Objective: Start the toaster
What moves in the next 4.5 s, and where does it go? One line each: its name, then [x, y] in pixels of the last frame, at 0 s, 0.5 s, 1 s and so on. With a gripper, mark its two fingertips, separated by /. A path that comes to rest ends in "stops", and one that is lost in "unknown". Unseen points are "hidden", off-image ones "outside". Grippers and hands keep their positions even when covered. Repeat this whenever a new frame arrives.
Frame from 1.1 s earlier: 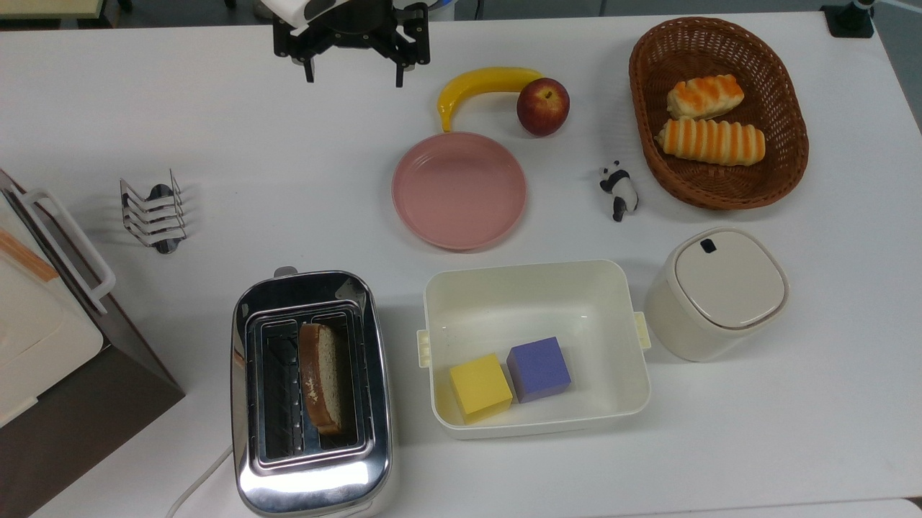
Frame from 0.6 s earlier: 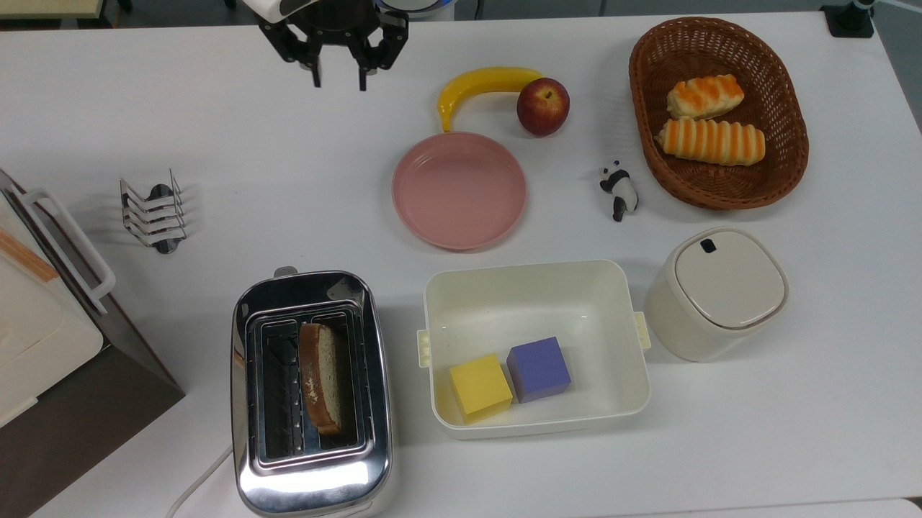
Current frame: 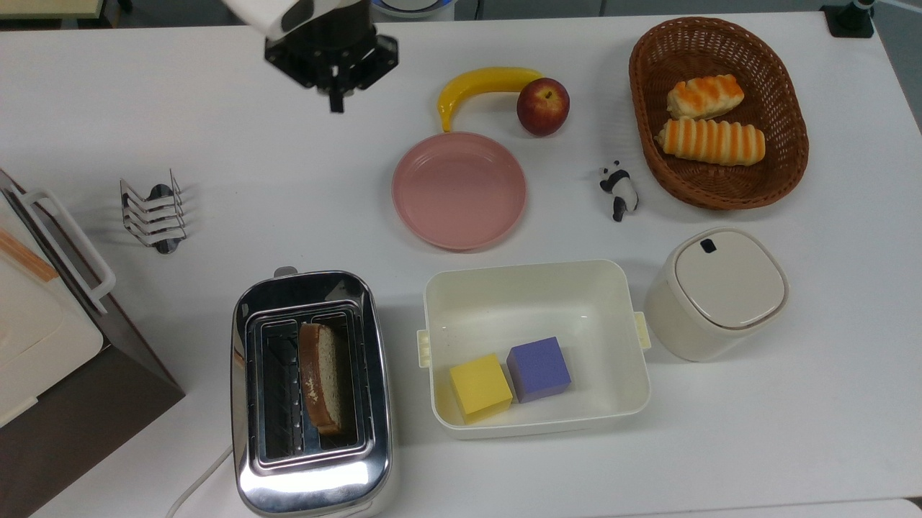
gripper: [336, 104]/[337, 104] [260, 171]/[261, 171] [265, 259]/[265, 259] [275, 283]/[275, 283] [282, 301]/[282, 301] [281, 303]/[281, 303] [282, 303]/[282, 303] [276, 298]/[277, 298] [255, 221]/[256, 221] [318, 162]/[319, 162]

